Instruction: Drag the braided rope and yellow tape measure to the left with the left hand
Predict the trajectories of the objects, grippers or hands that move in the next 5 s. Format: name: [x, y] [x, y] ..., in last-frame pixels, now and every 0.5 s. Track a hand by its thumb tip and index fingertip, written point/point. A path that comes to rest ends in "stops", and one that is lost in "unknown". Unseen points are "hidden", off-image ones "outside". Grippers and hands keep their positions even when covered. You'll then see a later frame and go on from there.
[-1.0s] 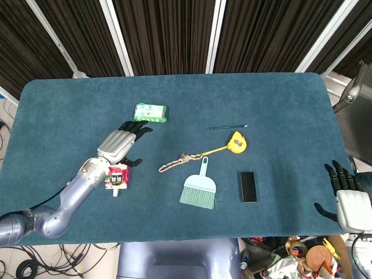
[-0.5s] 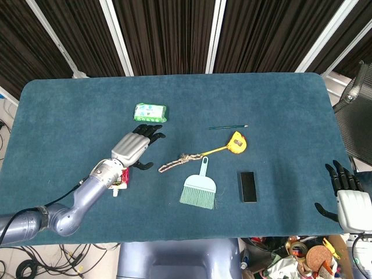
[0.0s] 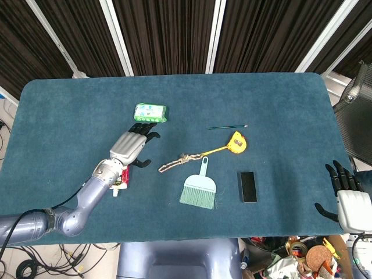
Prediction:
braided rope: [181, 161] [181, 161] [181, 161] [181, 161] [181, 161] [181, 160] [173, 151] [137, 139] [100, 140] [71, 144] [79, 151]
yellow tape measure: [235, 144] [235, 144] [235, 144] [235, 144] [235, 144] [235, 144] [230, 145] [194, 146] [159, 149] [128, 151] [126, 151]
left robot hand: [151, 161]/[160, 137] [137, 169]/[142, 151] [151, 173]/[154, 160] [162, 173]/[165, 164] [163, 171]/[165, 164] [162, 167]/[164, 161] [152, 155]/[155, 148] [115, 138]/[119, 131] [77, 138]/[80, 130] [50, 141]/[53, 132] [67, 146]/[73, 131]

